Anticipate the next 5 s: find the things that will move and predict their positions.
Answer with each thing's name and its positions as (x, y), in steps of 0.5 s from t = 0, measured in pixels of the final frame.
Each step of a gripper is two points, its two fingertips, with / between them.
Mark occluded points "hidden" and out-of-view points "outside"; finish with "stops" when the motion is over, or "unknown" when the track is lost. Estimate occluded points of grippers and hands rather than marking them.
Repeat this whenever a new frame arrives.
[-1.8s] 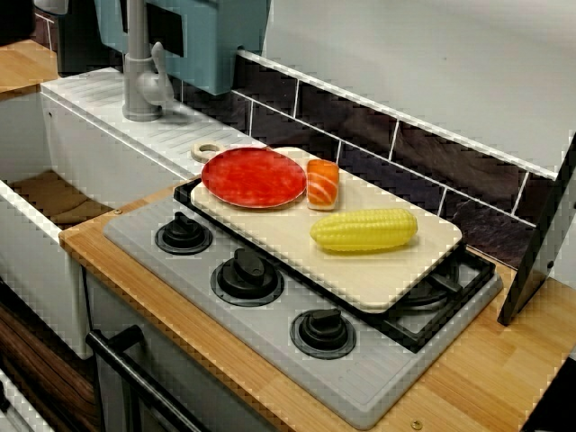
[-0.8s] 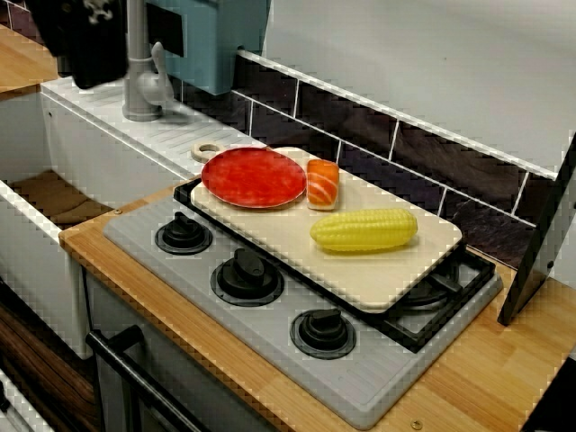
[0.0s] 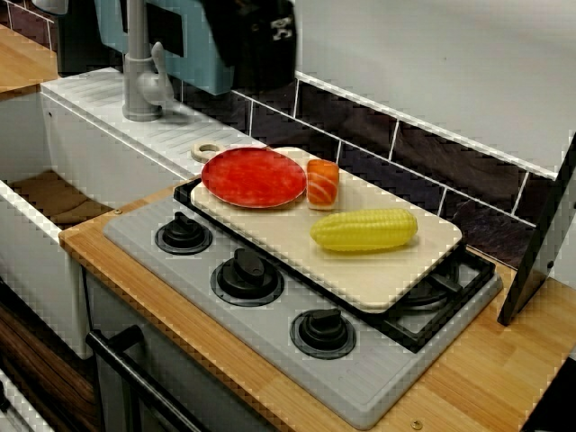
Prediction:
yellow toy corn cob: (364, 230) (364, 230) (364, 230) (364, 230) (364, 230) (364, 230) (364, 230) (364, 230) (364, 230) (360, 223) (354, 210)
black robot gripper: (233, 62)/(267, 90) (246, 56)/(284, 83) (259, 50)/(300, 77) (328, 110)/(361, 144) (350, 140)/(381, 178) (360, 159)/(390, 198) (375, 196)/(403, 238) (372, 199)/(399, 241) (369, 202)/(396, 244) (363, 198)/(389, 238) (356, 190)/(381, 227)

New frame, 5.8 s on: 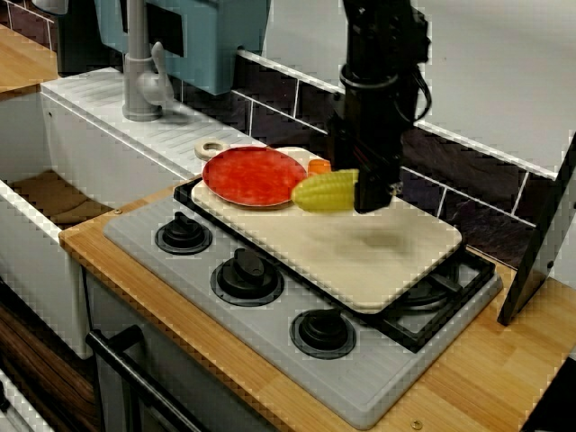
yellow toy corn cob: (343, 190) (310, 170) (278, 151) (260, 147) (255, 156) (254, 165) stops
black robot gripper: (343, 176)/(368, 210) (308, 157)/(335, 188) (274, 137)/(302, 167) (256, 133)/(284, 162) (250, 140)/(280, 169) (250, 144)/(284, 172) (262, 140)/(295, 166) (299, 135)/(339, 162) (319, 151)/(366, 172) (310, 166)/(362, 184) (304, 170)/(356, 187)

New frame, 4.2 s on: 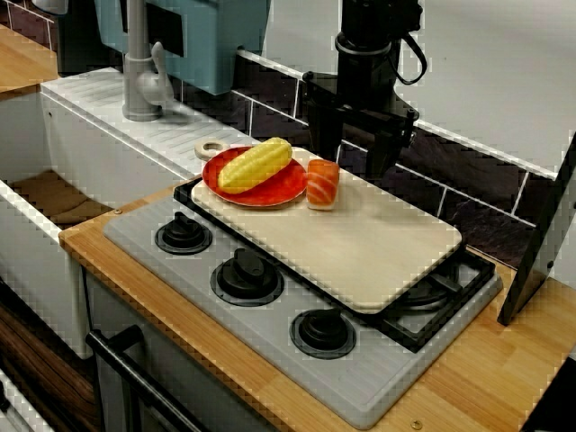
orange salmon sushi toy: (322, 185) (322, 185) (322, 185) (322, 185) (322, 185) (322, 185) (322, 185) (323, 185) (325, 185) (331, 183) (360, 178)
black robot gripper: (325, 159)/(374, 178) (305, 169)/(357, 186) (304, 171)/(355, 188) (302, 174)/(353, 190) (301, 175)/(352, 190) (299, 173)/(351, 188) (297, 171)/(351, 185) (301, 175)/(349, 188) (304, 178)/(347, 191) (313, 180)/(351, 193) (342, 176)/(379, 190)

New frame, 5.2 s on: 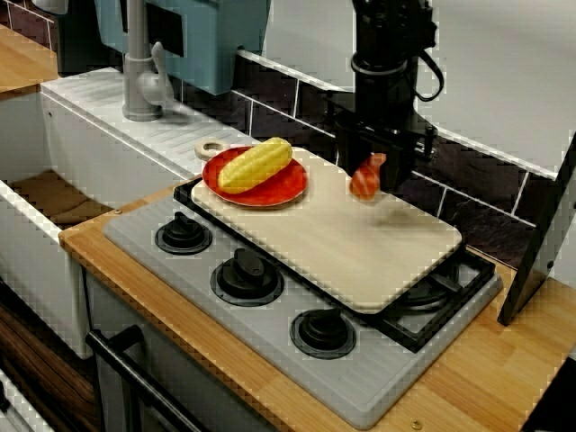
orange salmon sushi toy: (371, 176) (401, 177) (404, 196) (395, 207) (385, 217) (382, 221) stops
black robot gripper: (354, 175)/(390, 189) (385, 174)/(421, 191) (389, 192)/(424, 212) (372, 196)/(412, 220) (354, 200)/(399, 227) (324, 179)/(370, 205) (287, 150)/(327, 176) (256, 136)/(287, 167) (239, 133)/(272, 163) (227, 139)/(265, 165) (231, 146)/(270, 171)

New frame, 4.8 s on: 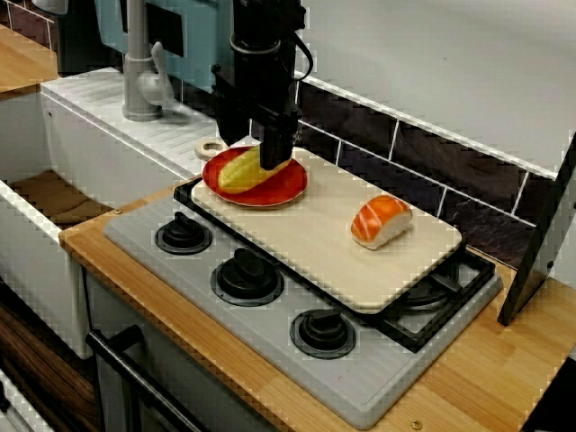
yellow toy corn cob: (256, 166) (255, 166) (254, 166) (254, 166) (256, 166) (255, 166) (254, 166) (253, 166) (255, 165) (290, 148) (343, 152)
black robot gripper: (230, 142)/(270, 167) (233, 151)/(271, 175) (236, 152)/(269, 175) (240, 153)/(266, 171) (240, 154)/(268, 169) (238, 155)/(270, 174) (237, 155)/(273, 178) (239, 156)/(272, 179) (243, 155)/(273, 177) (282, 138)/(312, 160) (336, 142)/(366, 165)

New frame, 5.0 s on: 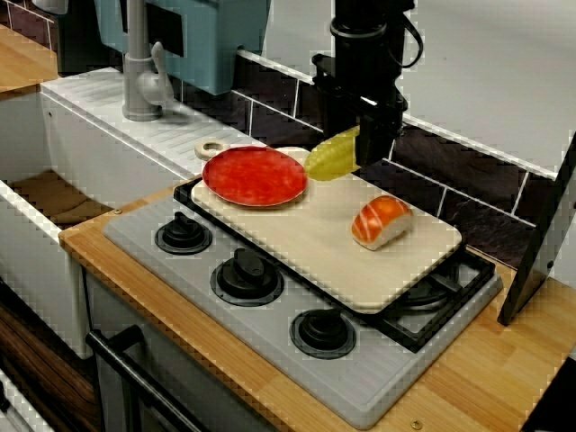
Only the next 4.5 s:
yellow toy corn cob: (343, 152) (351, 163) (344, 168) (345, 175) (349, 188) (350, 193) stops
black robot gripper: (336, 142)/(366, 165) (343, 152)/(373, 176) (337, 159)/(366, 183) (335, 165)/(364, 189) (328, 170)/(361, 198) (324, 172)/(359, 201) (329, 162)/(365, 190) (339, 162)/(375, 191) (354, 178)/(391, 209) (357, 178)/(396, 207)

